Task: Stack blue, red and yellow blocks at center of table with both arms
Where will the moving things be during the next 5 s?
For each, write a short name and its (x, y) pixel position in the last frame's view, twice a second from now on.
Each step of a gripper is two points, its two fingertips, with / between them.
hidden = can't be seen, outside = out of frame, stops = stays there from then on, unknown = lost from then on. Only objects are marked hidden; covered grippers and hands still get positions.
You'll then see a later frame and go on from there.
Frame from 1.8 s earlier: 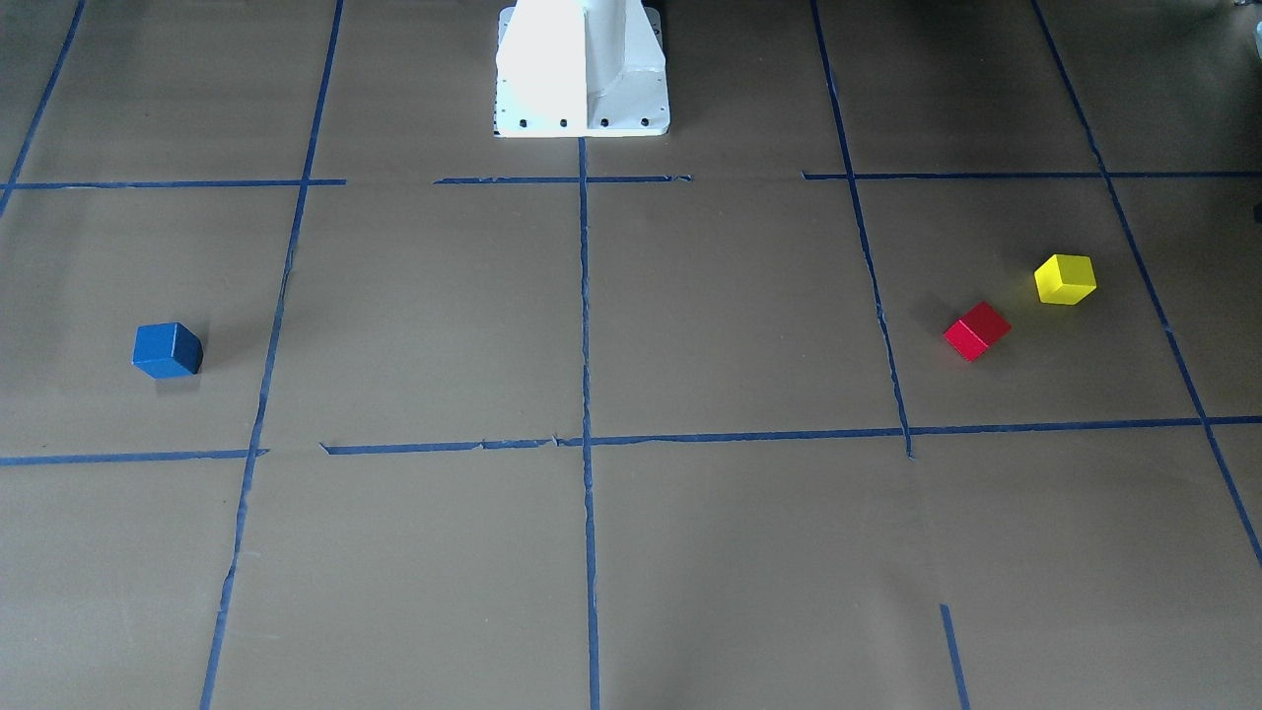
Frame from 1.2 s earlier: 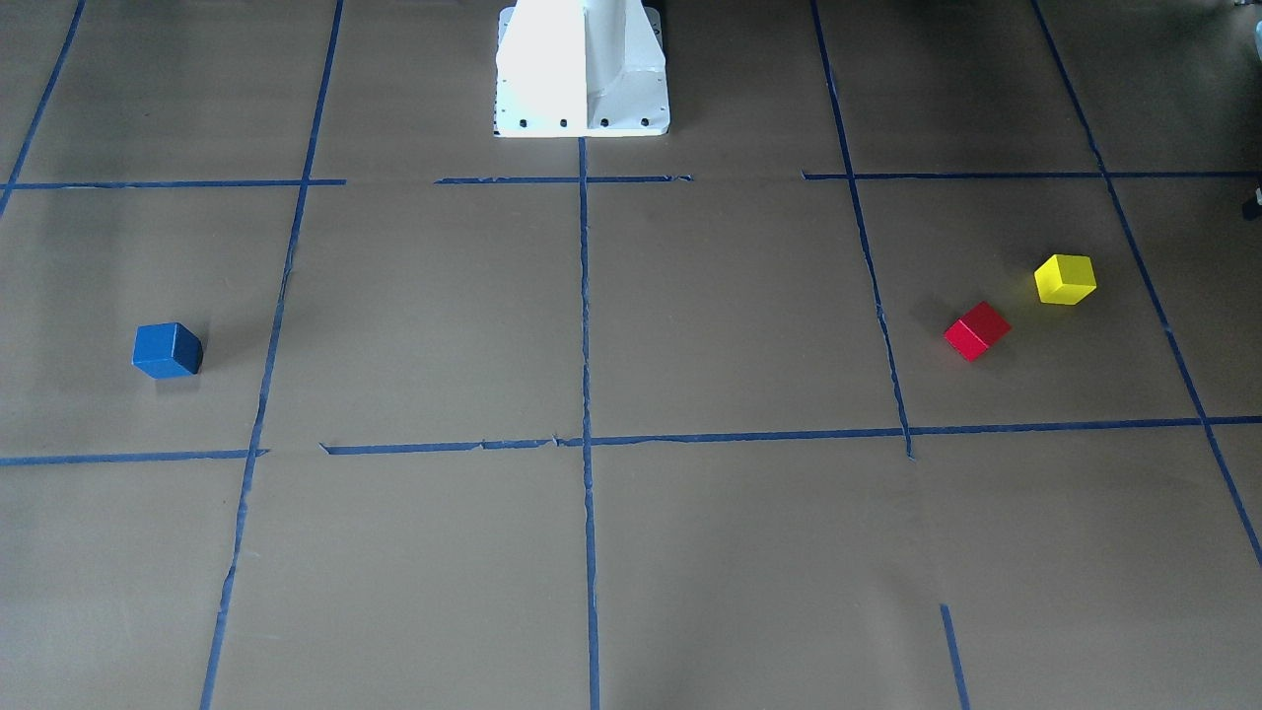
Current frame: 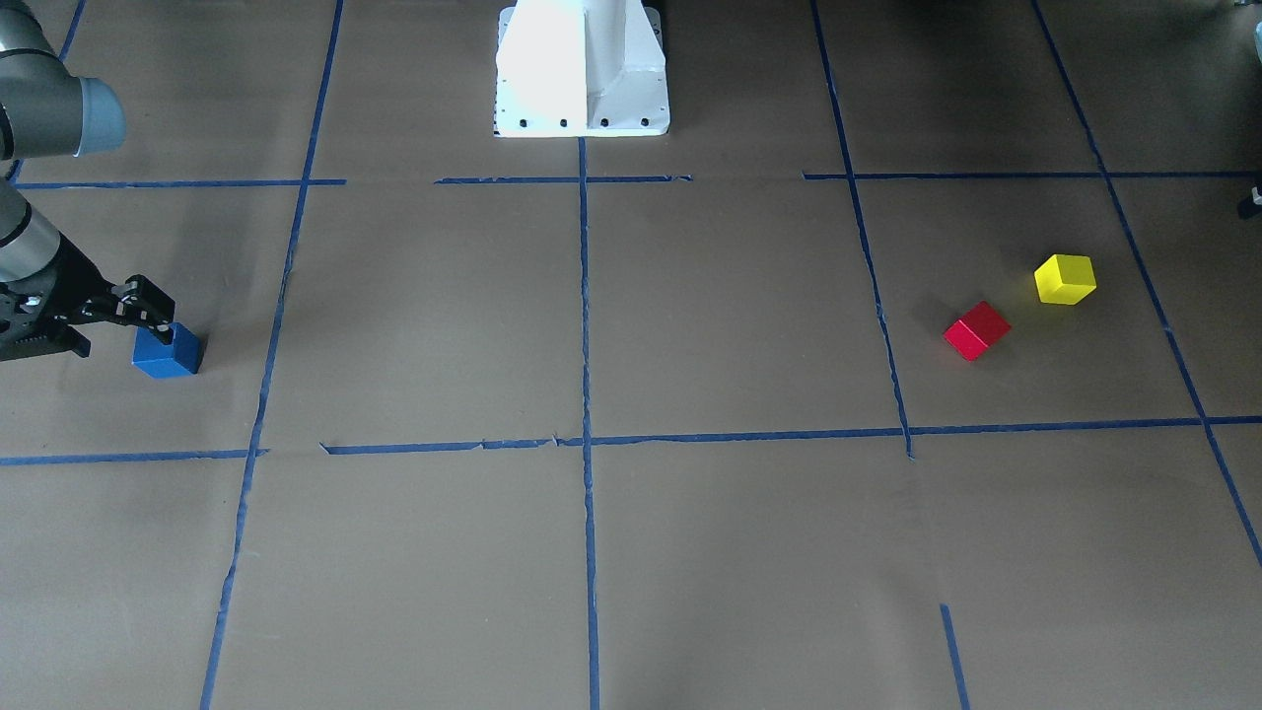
blue block: (168, 349) (168, 349) (168, 349) (168, 349) (239, 350) (343, 348) hidden hidden hidden (590, 363) (590, 363)
robot's right gripper: (164, 338)/(87, 349) (186, 335)/(111, 348) (195, 344)/(123, 357) (201, 352)/(140, 366) (208, 349)/(165, 360) (326, 350)/(284, 359) (506, 368)/(465, 371) (597, 370)/(557, 370) (602, 368)/(563, 368) (607, 369)/(560, 370) (599, 394)/(526, 394)

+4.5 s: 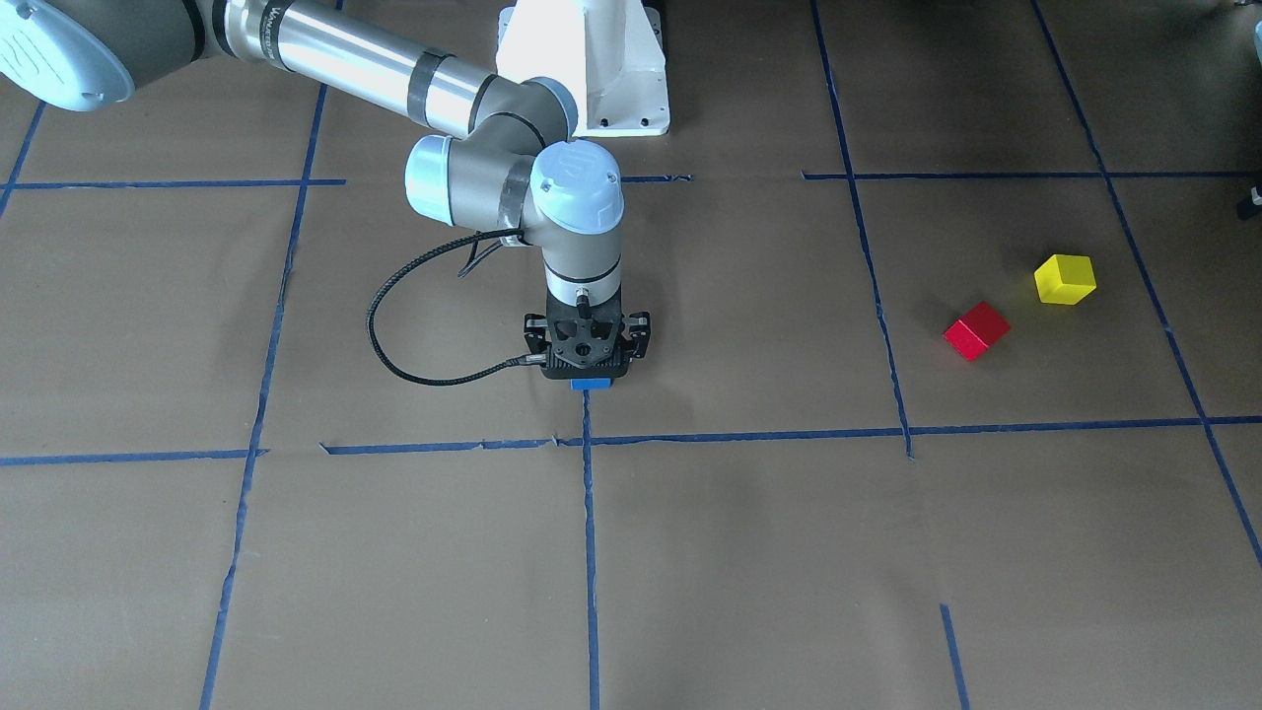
robot's left gripper: outside/(1243, 214) outside/(1243, 214) outside/(1245, 219) outside/(1255, 241) outside/(1258, 253) (1234, 304)/(1157, 266) (1122, 334)/(1053, 291) (1059, 346)/(1002, 299) (1031, 343)/(977, 298) (1004, 345)/(951, 302) (979, 350)/(936, 316)
robot's right gripper: (608, 369)/(560, 370) (596, 397)/(522, 398) (370, 459)/(284, 467) (76, 412)/outside outside outside stops

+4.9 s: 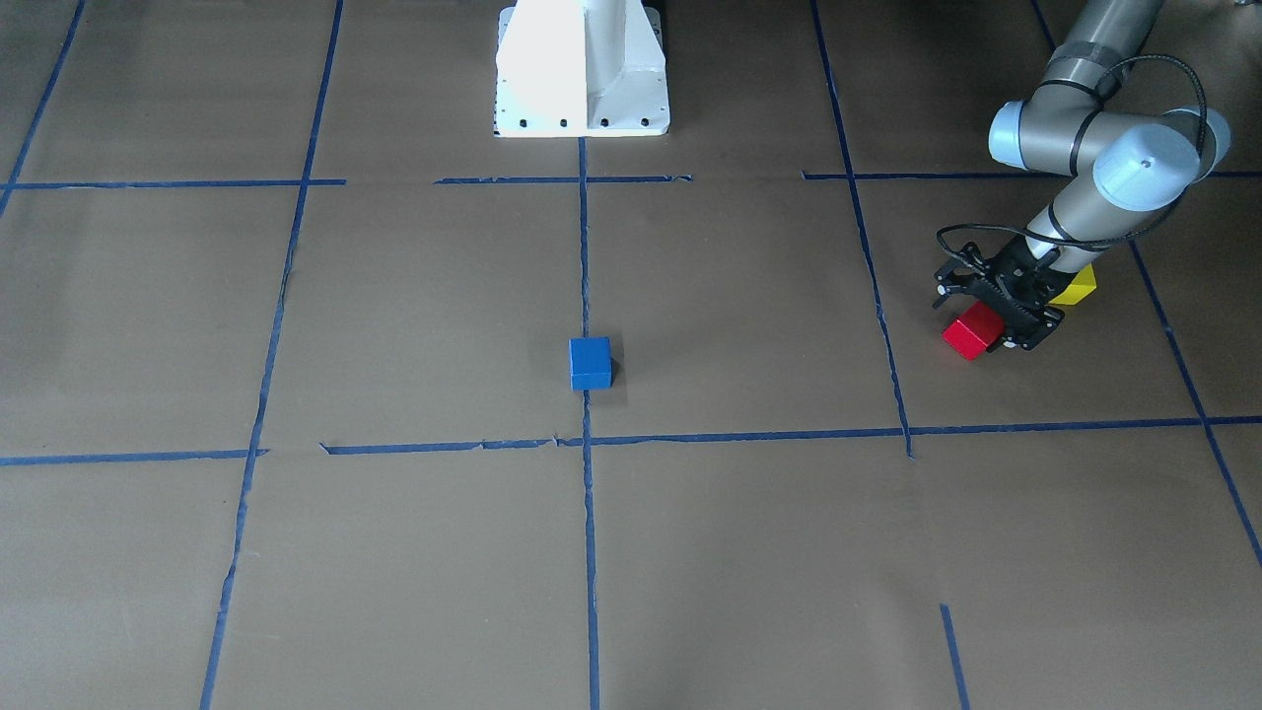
red block: (976, 331) (947, 317) (917, 303) (790, 310) (611, 329) (596, 336) (588, 341) stops
robot's left gripper: (989, 351)/(937, 310) (970, 346)/(939, 321) (945, 322)/(908, 300) (793, 317)/(750, 306) (631, 341)/(586, 339) (604, 353)/(561, 353) stops

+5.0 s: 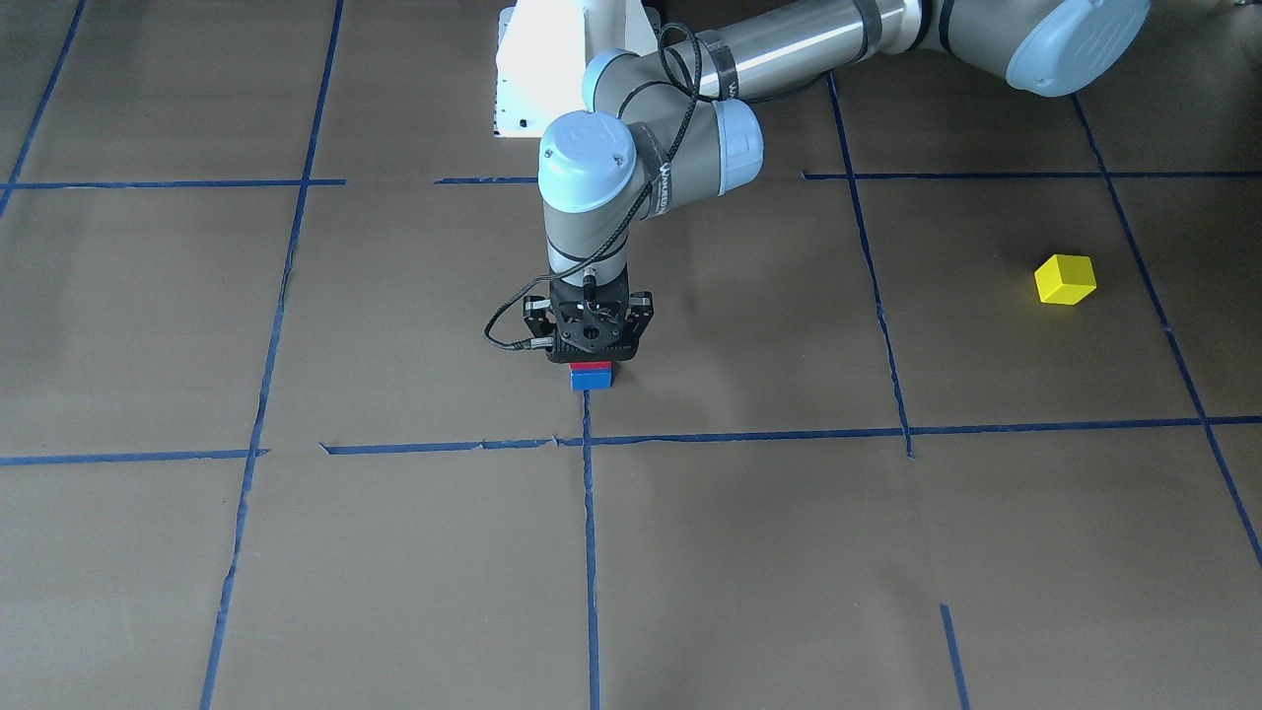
robot's left gripper: (608, 357)/(565, 359) (607, 357)/(565, 359) (610, 357)/(555, 358) (624, 358)/(548, 358) (768, 348)/(689, 336) (1036, 324)/(961, 310) (1145, 280)/(1077, 269) (1144, 282)/(1082, 277) (1125, 280)/(1065, 275) (1104, 277)/(1046, 273) (1087, 281)/(1031, 277)

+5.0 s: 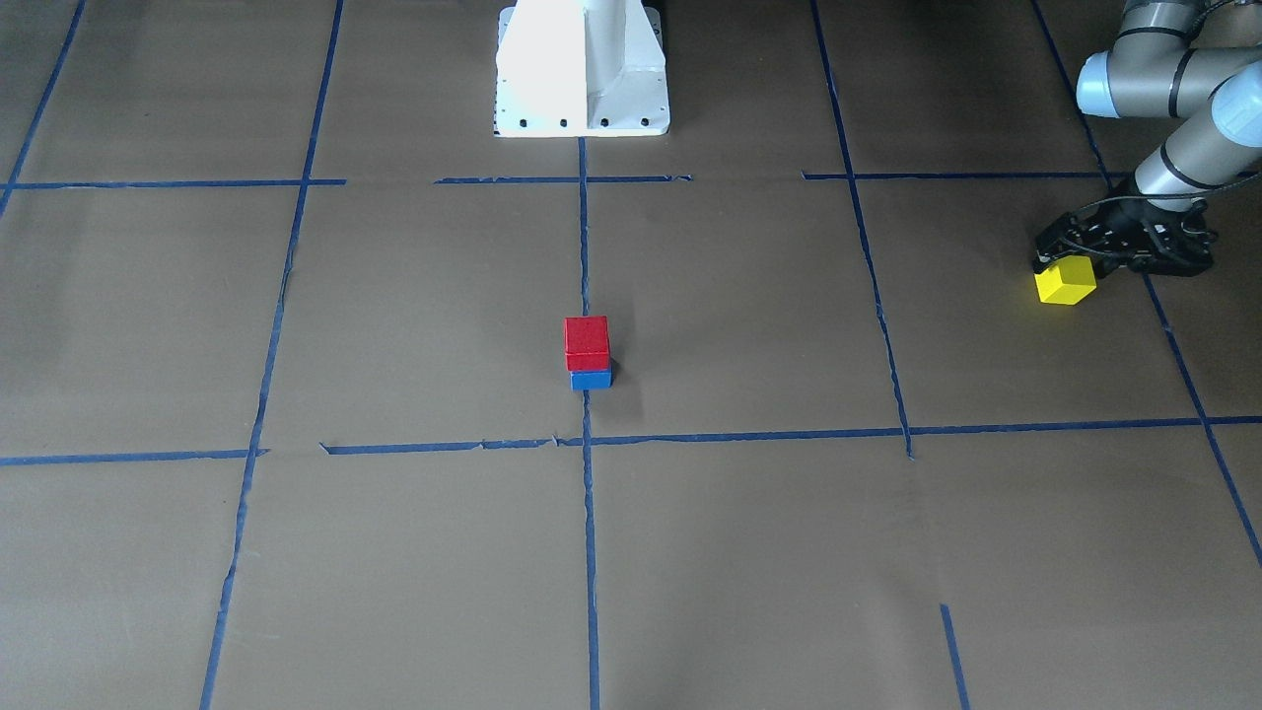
yellow block: (1065, 278) (1031, 279) (997, 280) (912, 276) (718, 263) (662, 284) (609, 307) (589, 319) (588, 324) stops
robot's left gripper: (1086, 282)/(1031, 278) (1063, 293)/(1028, 290) (1034, 289)/(996, 286) (925, 294)/(882, 287) (735, 271)/(687, 267) (622, 301)/(574, 303) (608, 321)/(562, 325) (607, 331)/(562, 335) (606, 338)/(561, 341) (606, 338)/(561, 341) (617, 330)/(543, 335)

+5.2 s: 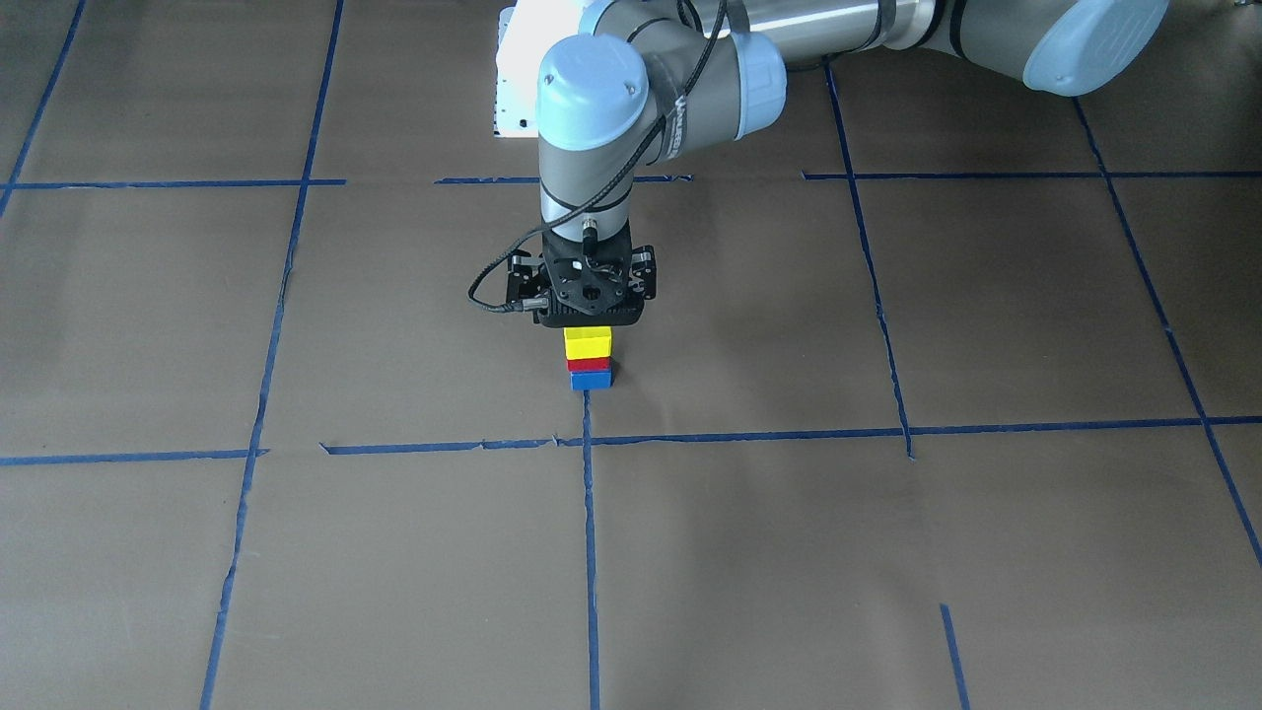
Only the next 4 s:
robot's left gripper: (617, 320)/(538, 323) (701, 297)/(617, 295) (965, 302)/(882, 285) outside/(1181, 255) outside outside stops

